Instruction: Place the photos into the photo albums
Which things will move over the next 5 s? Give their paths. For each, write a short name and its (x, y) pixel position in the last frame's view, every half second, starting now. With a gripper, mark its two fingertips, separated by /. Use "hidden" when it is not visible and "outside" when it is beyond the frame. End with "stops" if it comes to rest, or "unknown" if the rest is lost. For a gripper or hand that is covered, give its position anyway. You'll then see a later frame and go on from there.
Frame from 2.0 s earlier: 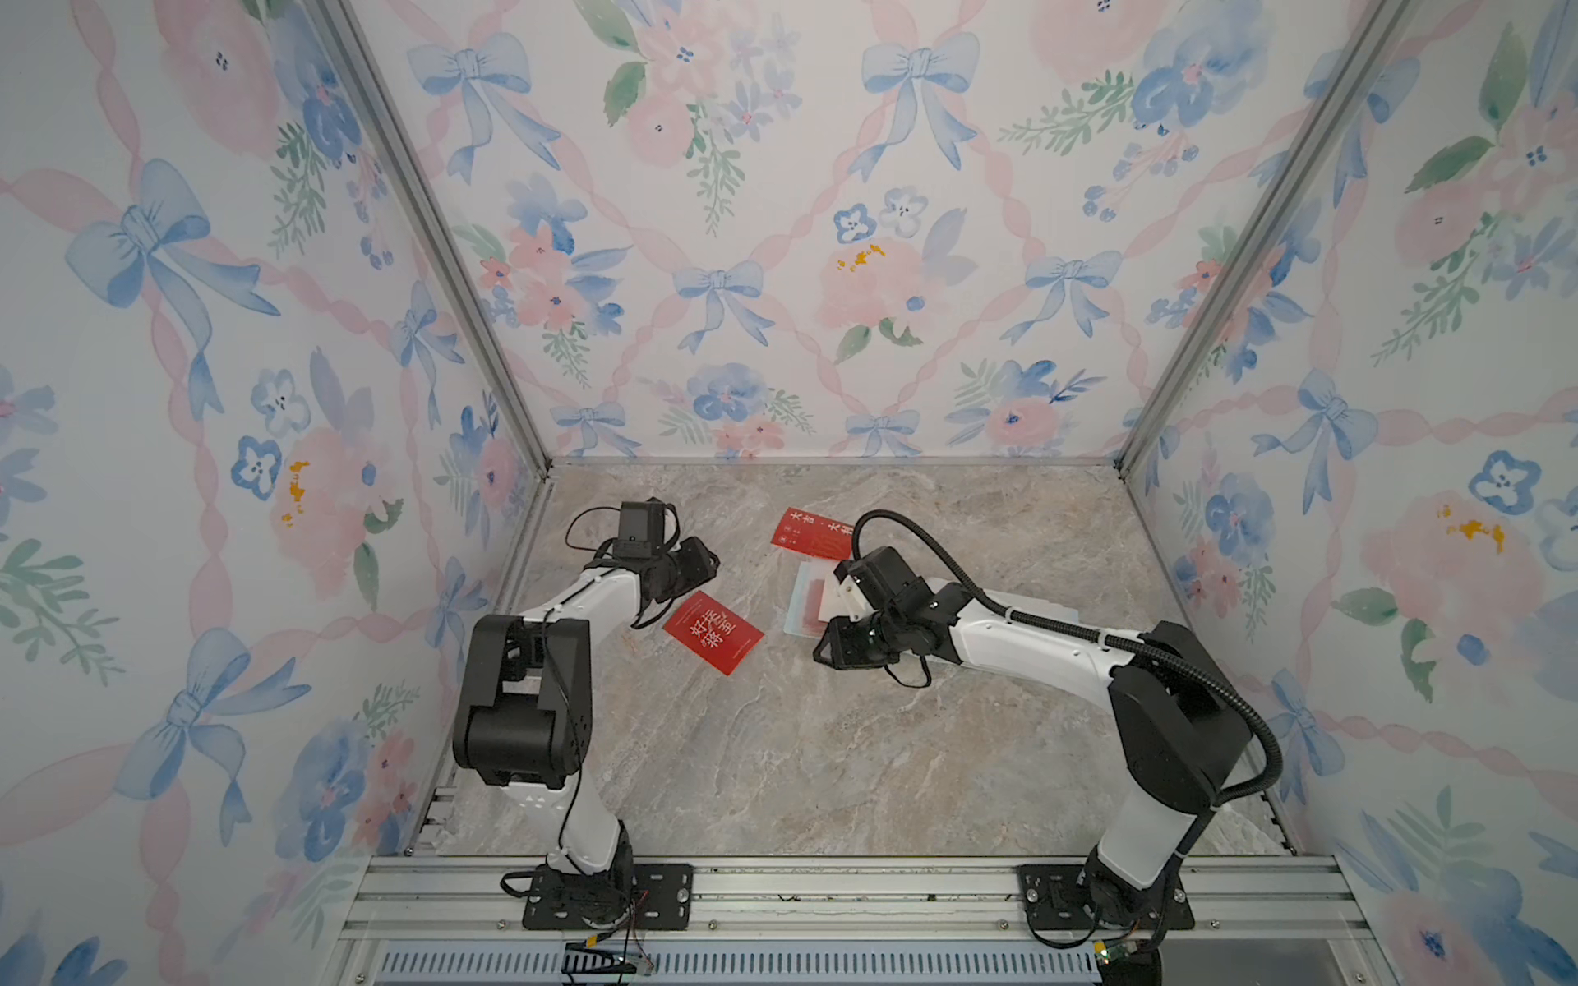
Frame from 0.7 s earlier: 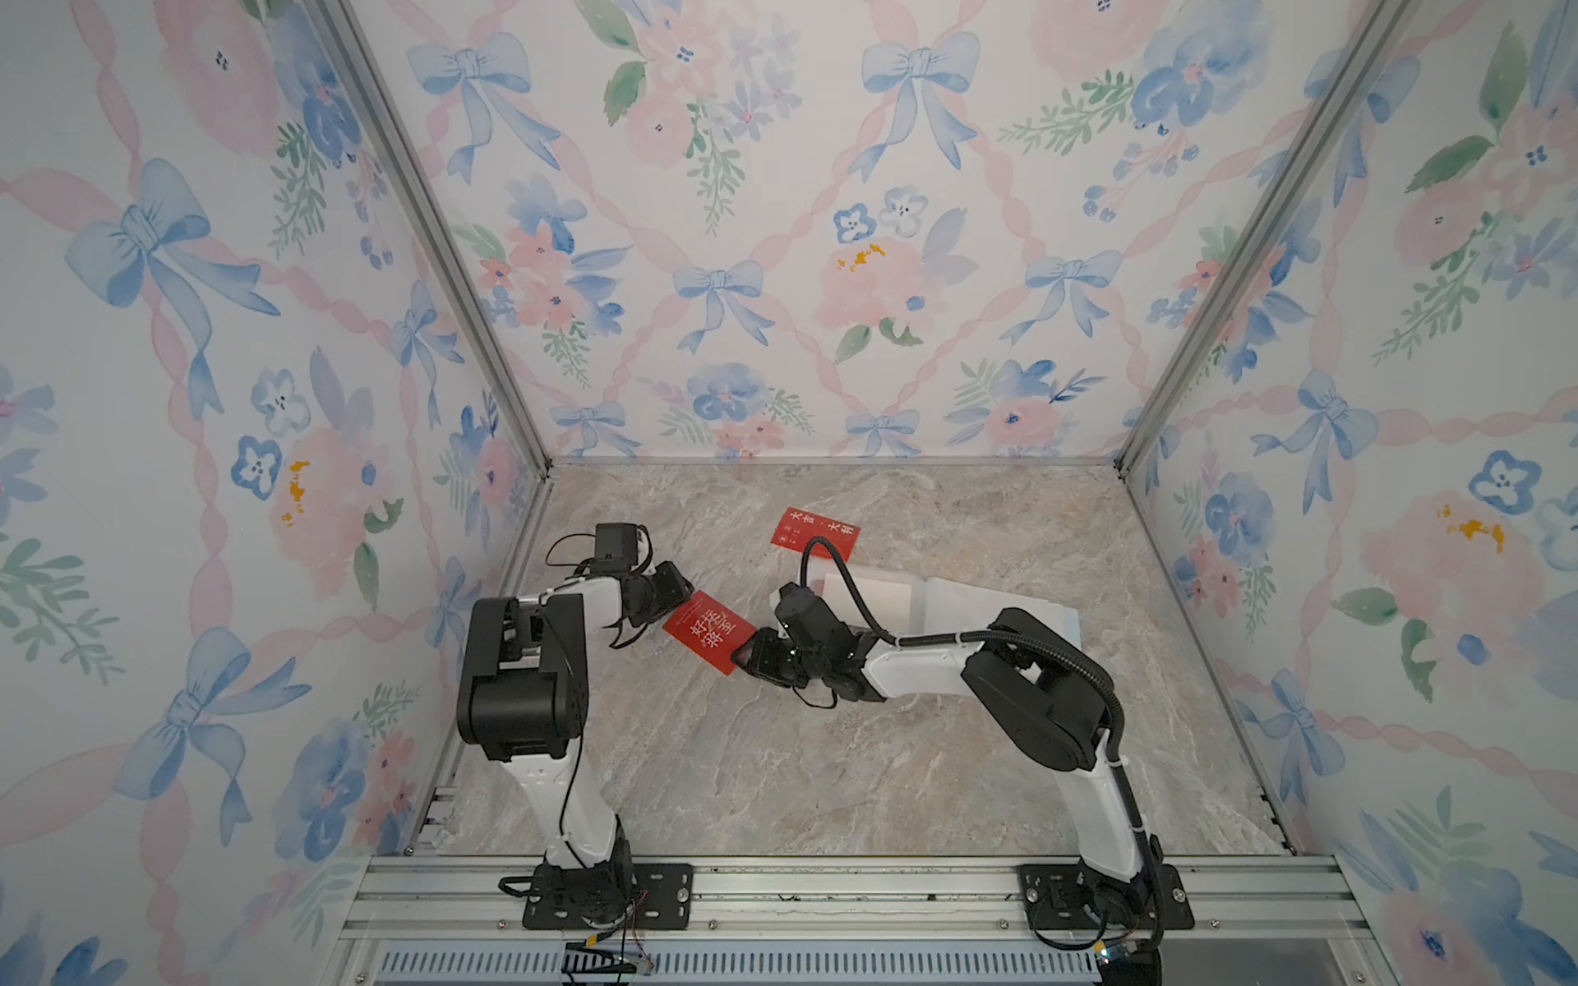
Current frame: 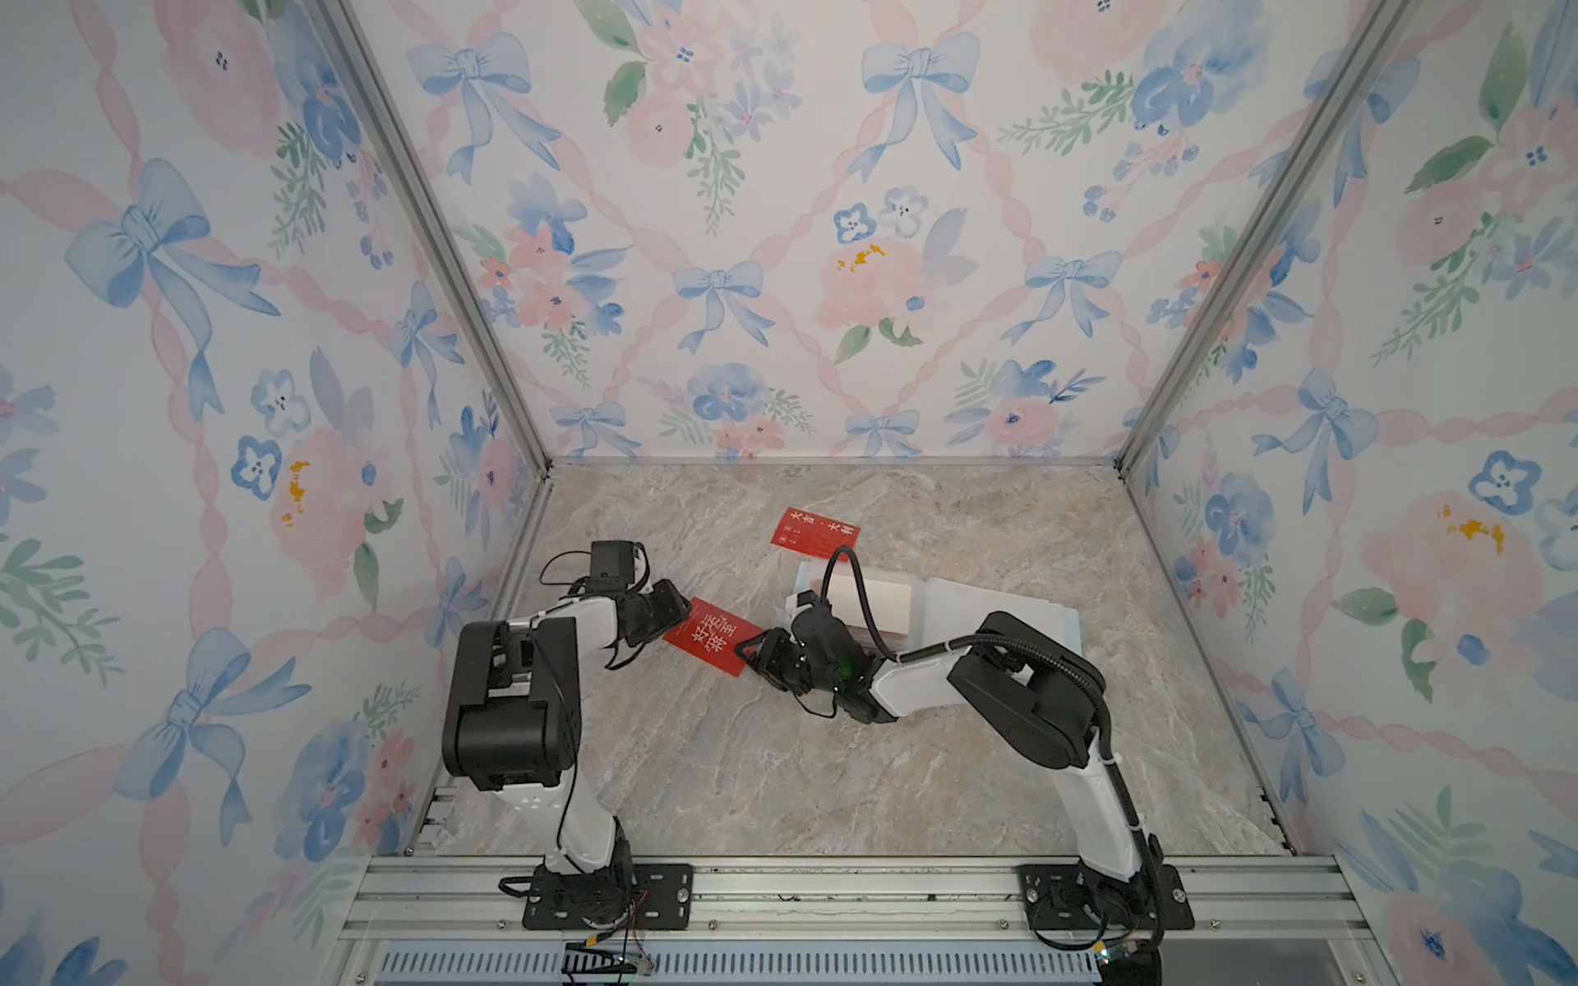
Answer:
red photo card with central text: (715, 636) (720, 636) (720, 635) (720, 634) (750, 610) (859, 583) (963, 599) (974, 608) (961, 611) (947, 613) (932, 615)
robot's left gripper: (673, 618)/(690, 607) (674, 621)/(692, 610) (673, 617)/(691, 606) (669, 597)/(687, 586) (686, 597)/(705, 587) (718, 583)/(737, 574) (754, 590)/(773, 582) (774, 593)/(794, 587) (789, 589)/(807, 583) stops
robot's right gripper: (736, 648)/(748, 656) (741, 644)/(747, 650) (744, 648)/(744, 649) (747, 643)/(748, 643) (758, 626)/(759, 626) (881, 583)/(882, 583) (990, 605)/(991, 606) (1000, 614)/(1001, 615) (983, 616)/(984, 617) (978, 619)/(979, 620) (963, 624)/(964, 626)

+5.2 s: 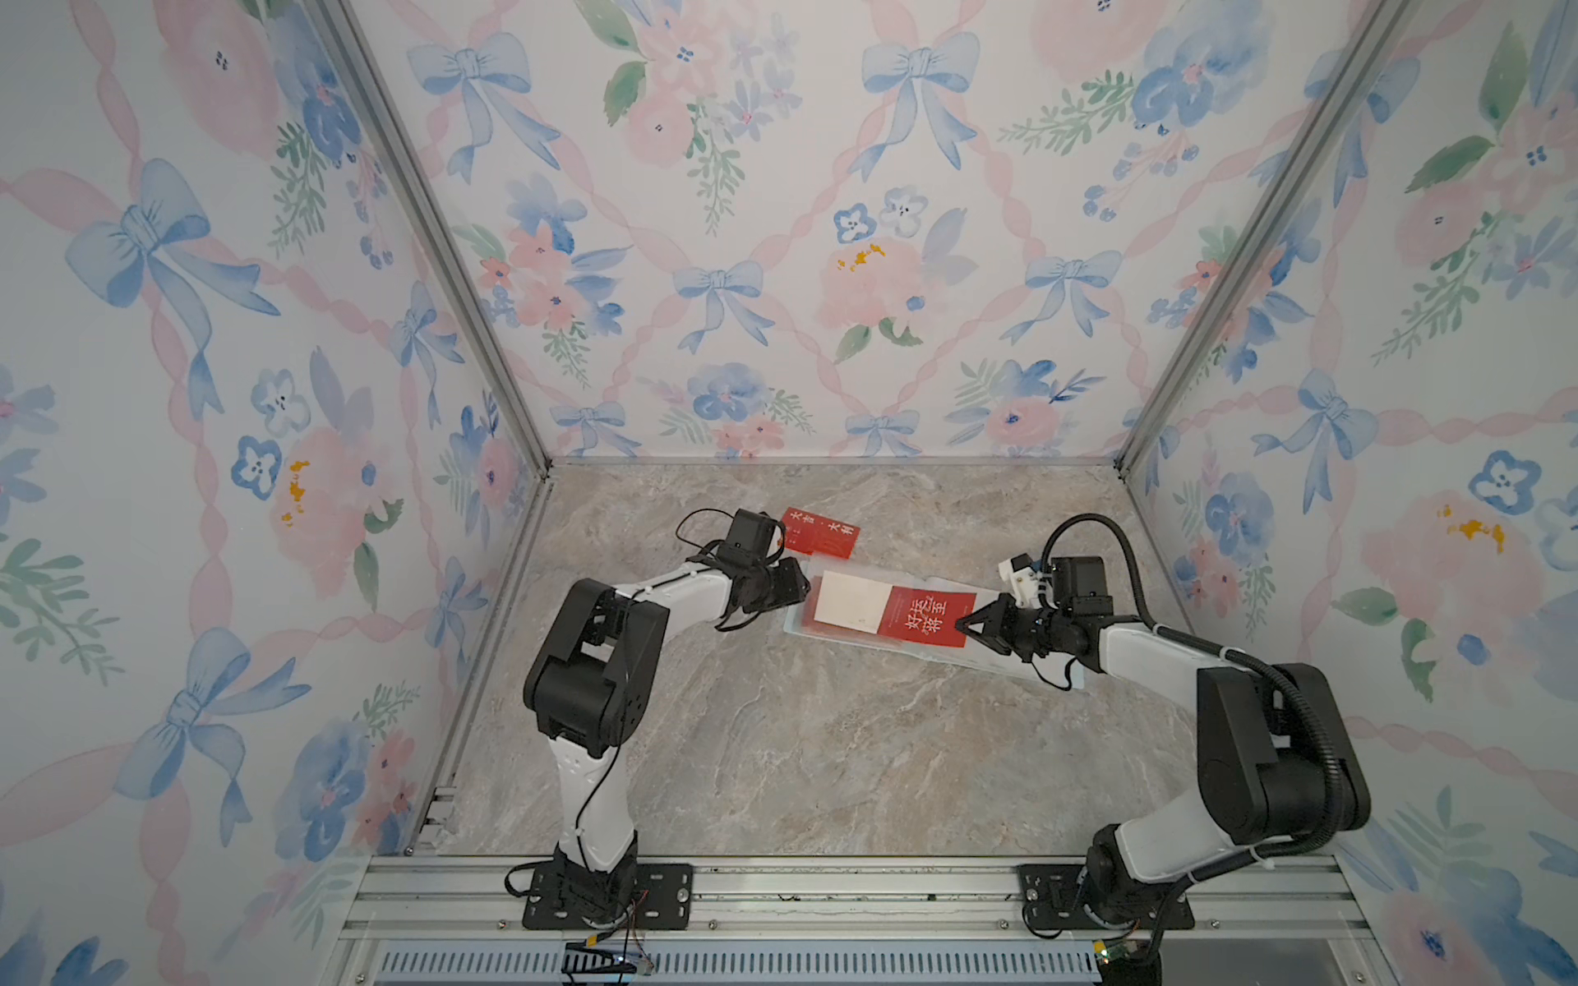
red photo card with central text: (927, 616) (896, 609) (881, 601) (882, 600) (879, 601) (876, 601) (865, 599) stops
robot's left gripper: (791, 593)/(810, 587) (789, 599)/(808, 593) (789, 594)/(808, 589) (789, 592)/(808, 586) (790, 592)/(809, 586) (792, 593)/(811, 587) (795, 594)/(813, 589) (794, 594)/(813, 589) (795, 541)/(813, 534) (826, 491)/(841, 483) (886, 524)/(899, 516)
robot's right gripper: (956, 624)/(957, 625) (920, 623)/(922, 624) (907, 611)/(909, 613) (920, 604)/(928, 608) (932, 613)/(935, 614) (923, 606)/(924, 607) (909, 602)/(911, 603) (900, 589)/(903, 590) (912, 592)/(916, 594) (936, 606)/(941, 607) (951, 622)/(957, 623)

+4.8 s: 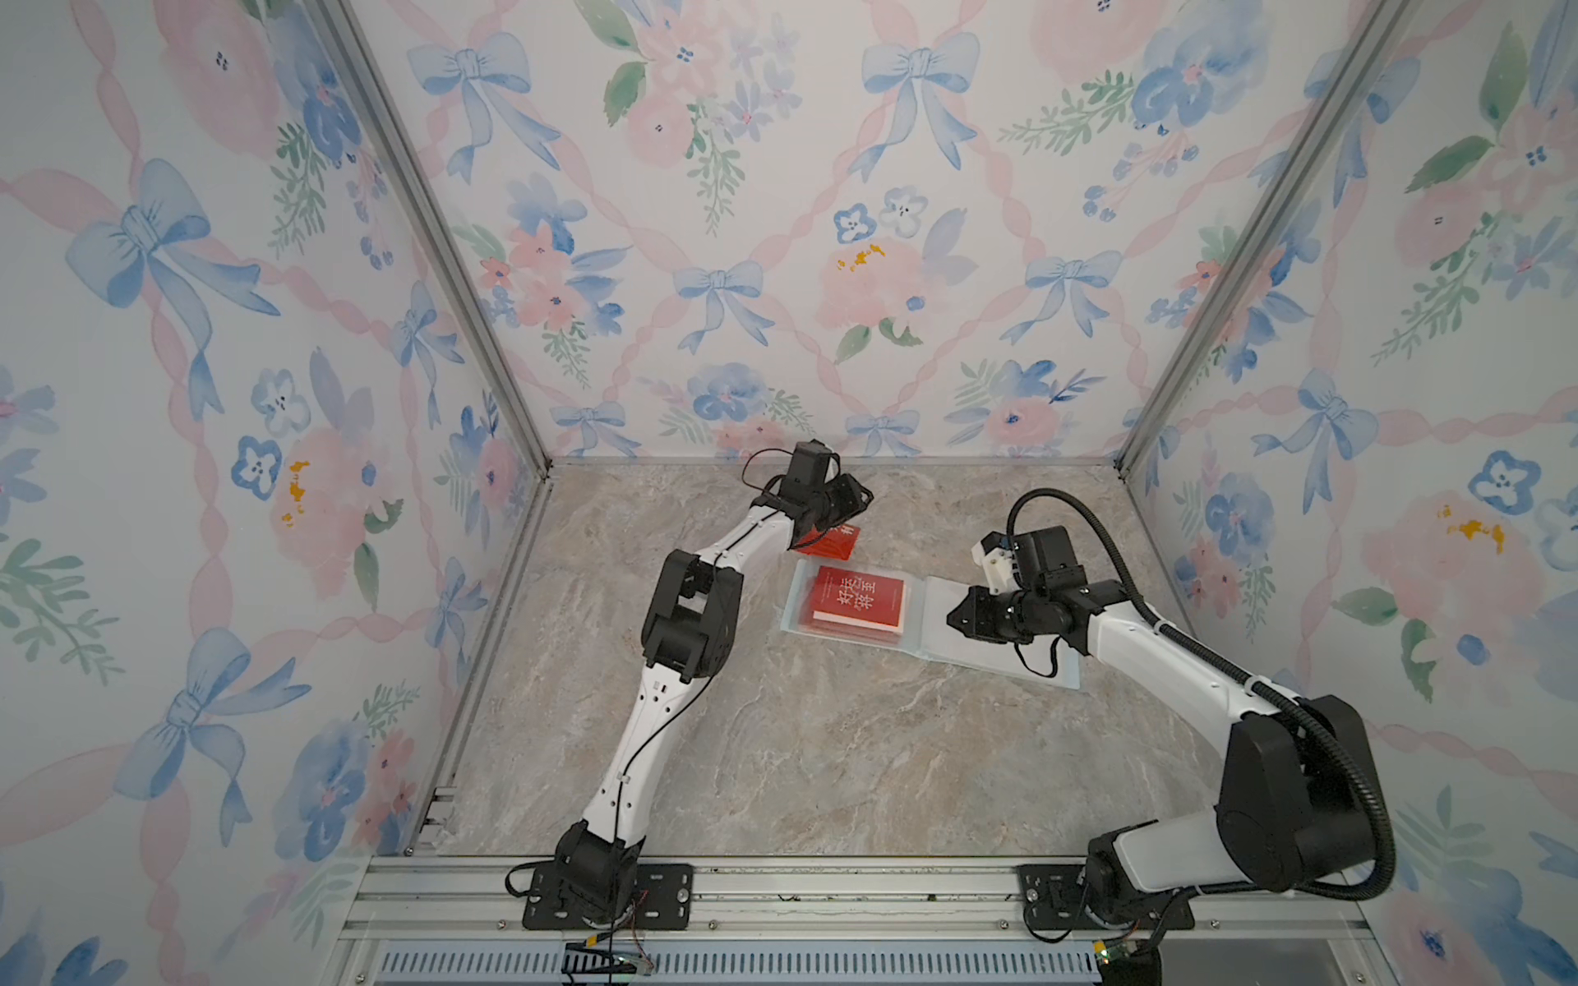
red photo card with row of gold characters: (816, 537) (802, 536) (779, 535) hidden hidden (728, 553) (710, 576) (706, 587) (715, 601) (724, 616) (742, 633)
robot's left gripper: (860, 502)/(873, 494) (875, 535)/(888, 528) (809, 530)/(823, 522) (777, 540)/(793, 531) (758, 469)/(772, 459) (750, 522)/(765, 512) (735, 571)/(752, 562) (704, 495)/(722, 486) (689, 535)/(706, 526) (686, 576)/(705, 566) (723, 596)/(743, 589)
robot's right gripper: (950, 619)/(955, 620) (950, 625)/(955, 626) (950, 624)/(956, 625) (942, 626)/(948, 627) (940, 626)/(946, 627) (946, 625)/(952, 626) (947, 619)/(953, 620) (940, 624)/(946, 624) (945, 626)/(952, 627) (927, 635)/(933, 635) (852, 669)/(860, 669)

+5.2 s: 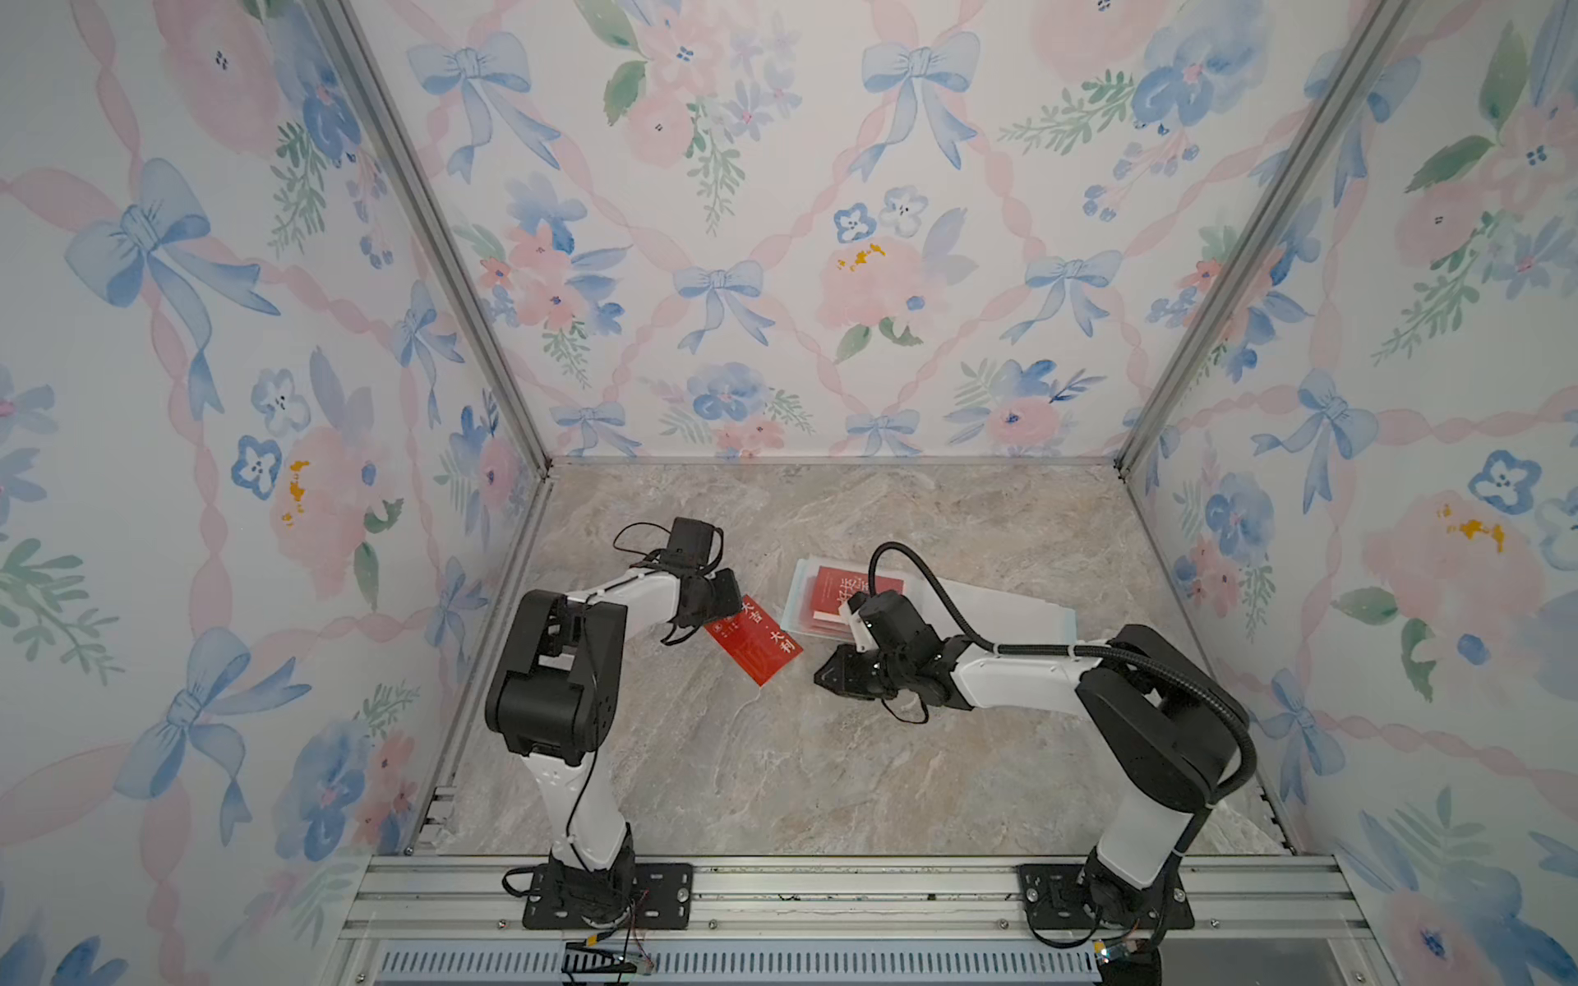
red photo card with row of gold characters: (752, 641) (757, 646) (756, 646) (754, 649) (752, 651) (753, 651) (754, 651) (759, 643) (779, 621) (832, 592) (856, 593)
robot's left gripper: (719, 609)/(739, 602) (716, 619)/(736, 612) (714, 626)/(735, 619) (712, 631)/(732, 623) (708, 640)/(728, 632) (707, 644)/(728, 636) (707, 647)/(728, 639) (701, 637)/(721, 628) (682, 624)/(701, 614) (714, 607)/(729, 596) (733, 611)/(746, 600)
robot's right gripper: (816, 679)/(825, 680) (784, 683)/(793, 686) (784, 674)/(792, 679) (782, 668)/(789, 673) (783, 665)/(789, 670) (789, 669)/(790, 669) (790, 670)/(791, 670) (791, 655)/(792, 655) (804, 624)/(805, 625) (871, 596)/(872, 597) (896, 597)/(897, 597)

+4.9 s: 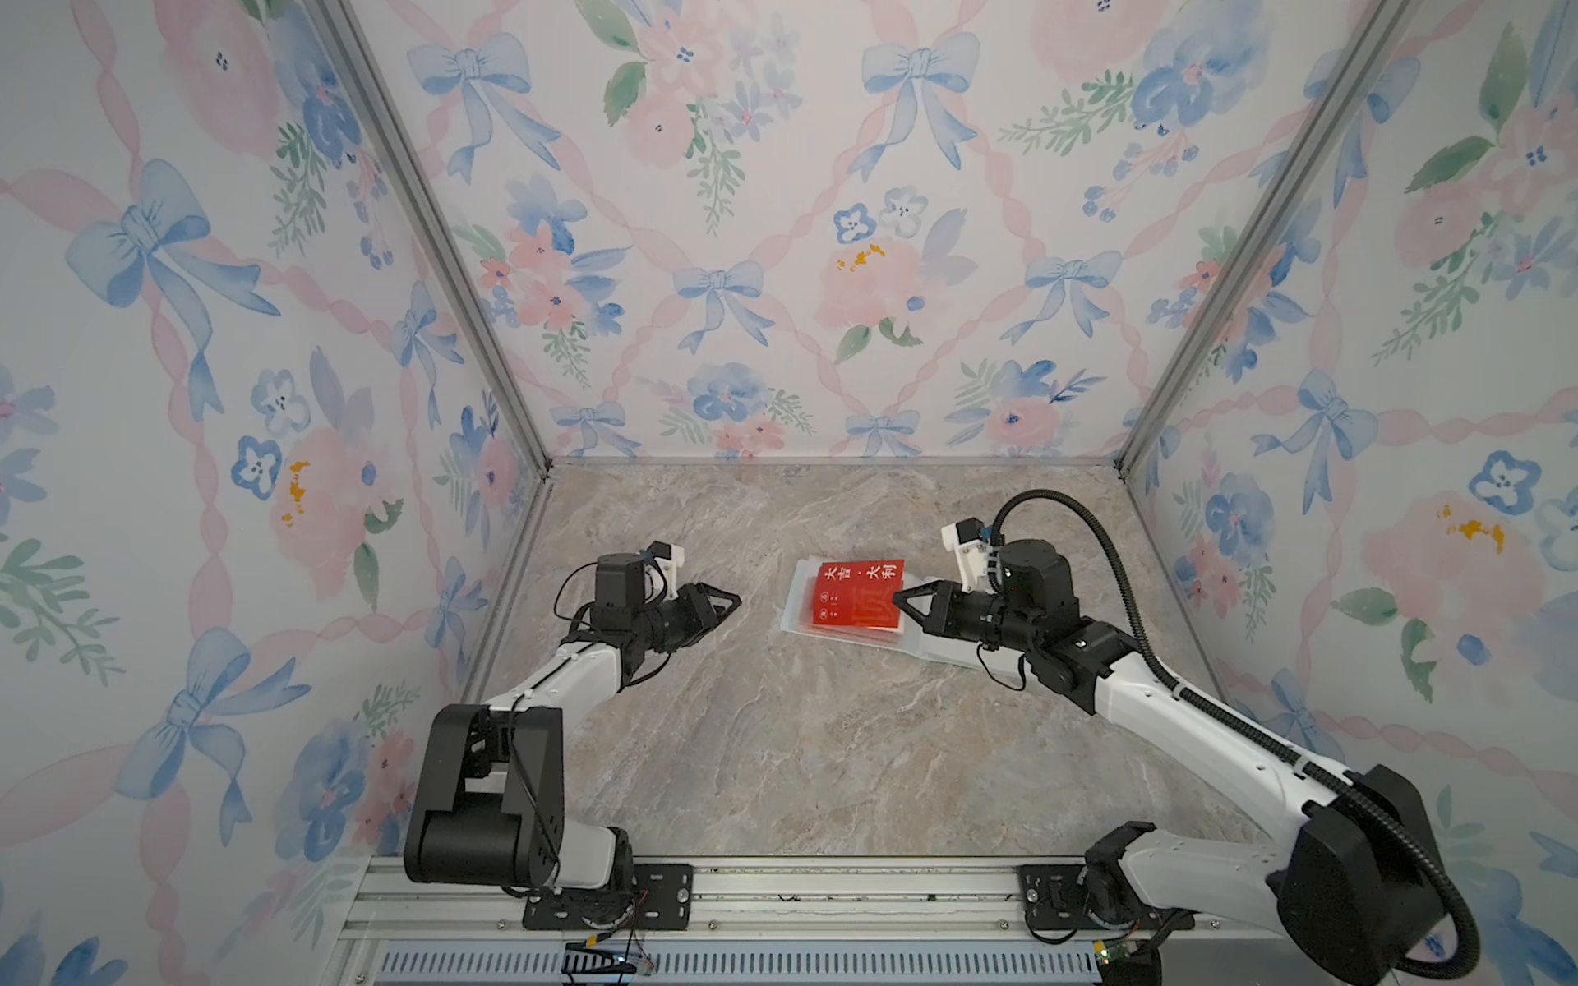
robot's left gripper: (726, 612)/(739, 601) (770, 604)/(781, 596) (787, 597)/(796, 590) (803, 598)/(811, 592) (808, 595)/(808, 595) (806, 593)/(807, 593) (804, 591)/(805, 591) (820, 575)/(820, 574) (854, 564)/(854, 564) (864, 570)/(865, 570) (864, 575)/(864, 575)
robot's right gripper: (896, 596)/(897, 597) (892, 598)/(892, 598) (884, 597)/(884, 598) (882, 595)/(882, 596) (887, 598)/(888, 598) (896, 609)/(898, 610) (901, 609)/(907, 611) (954, 609)/(961, 613) (972, 604)/(979, 609) stops

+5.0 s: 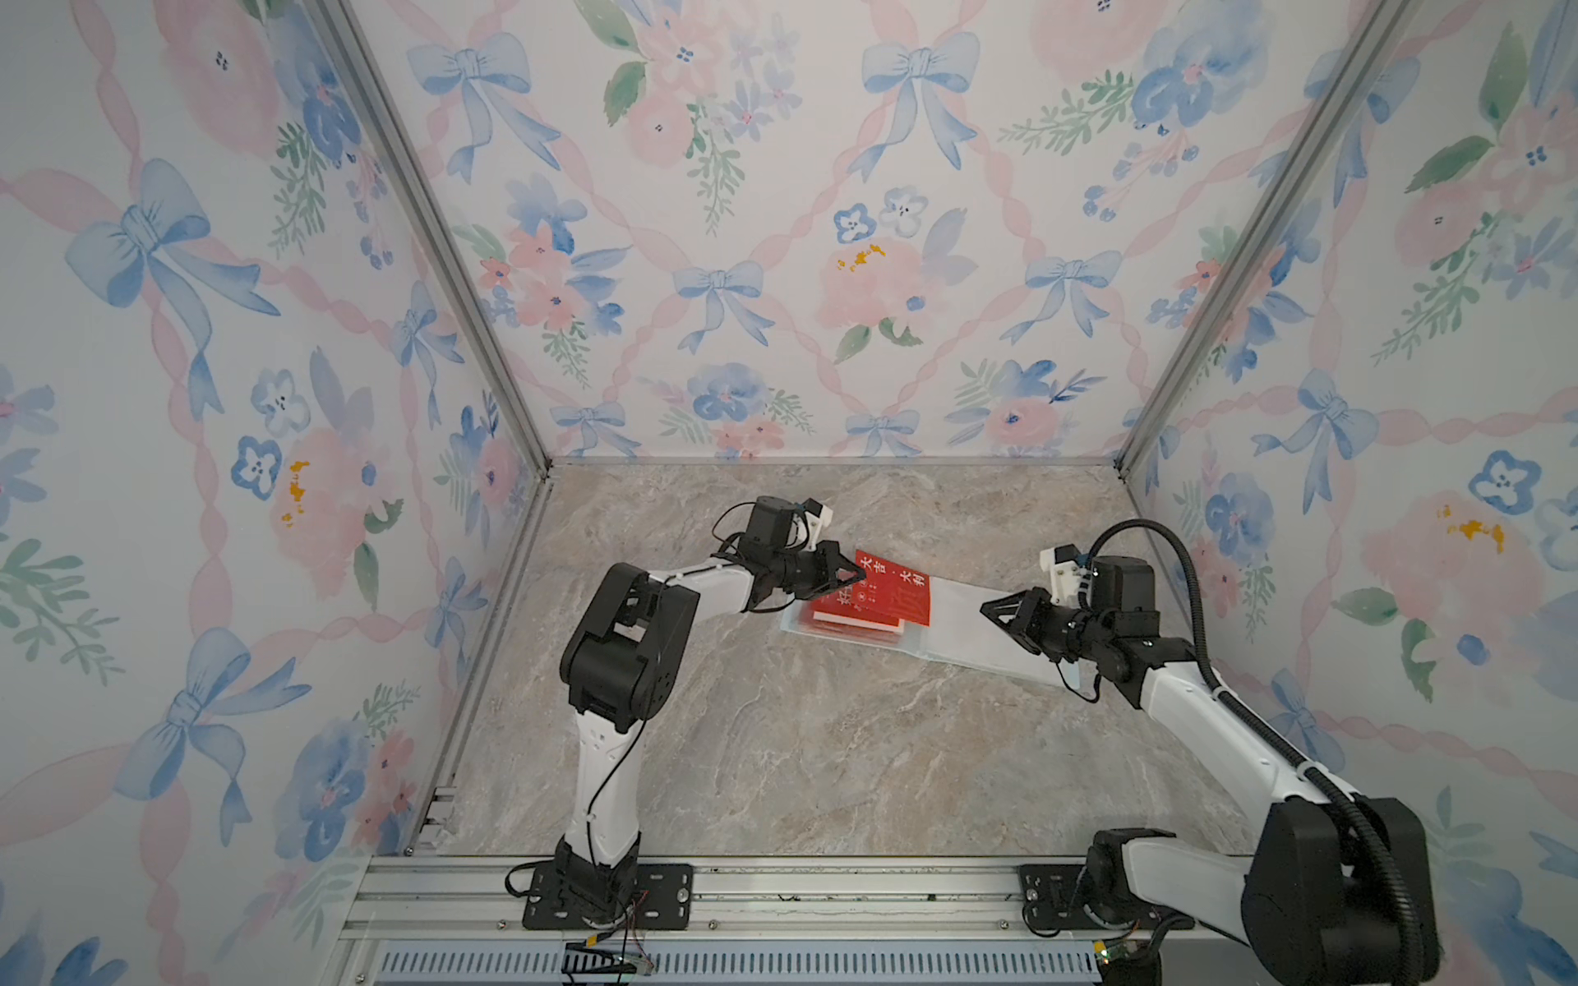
red photo card with row of gold characters: (888, 587) (895, 611) (907, 619) (930, 619) (948, 619) (965, 619) (981, 619) stops
robot's left gripper: (864, 575)/(864, 575) (867, 600)/(867, 600) (879, 608)/(880, 608) (909, 605)/(910, 604) (928, 615)/(929, 615) (942, 615)/(943, 614) (943, 613)/(957, 609) (931, 615)/(946, 609) (914, 593)/(931, 587) (828, 595)/(845, 588) (807, 594)/(825, 586)
robot's right gripper: (984, 608)/(990, 613) (984, 609)/(991, 615) (987, 612)/(993, 618) (988, 614)/(995, 620) (994, 618)/(1001, 624) (1007, 621)/(1014, 627) (1020, 625)/(1026, 630) (1019, 625)/(1026, 631) (956, 606)/(964, 610) (918, 599)/(927, 601) (942, 603)/(951, 605)

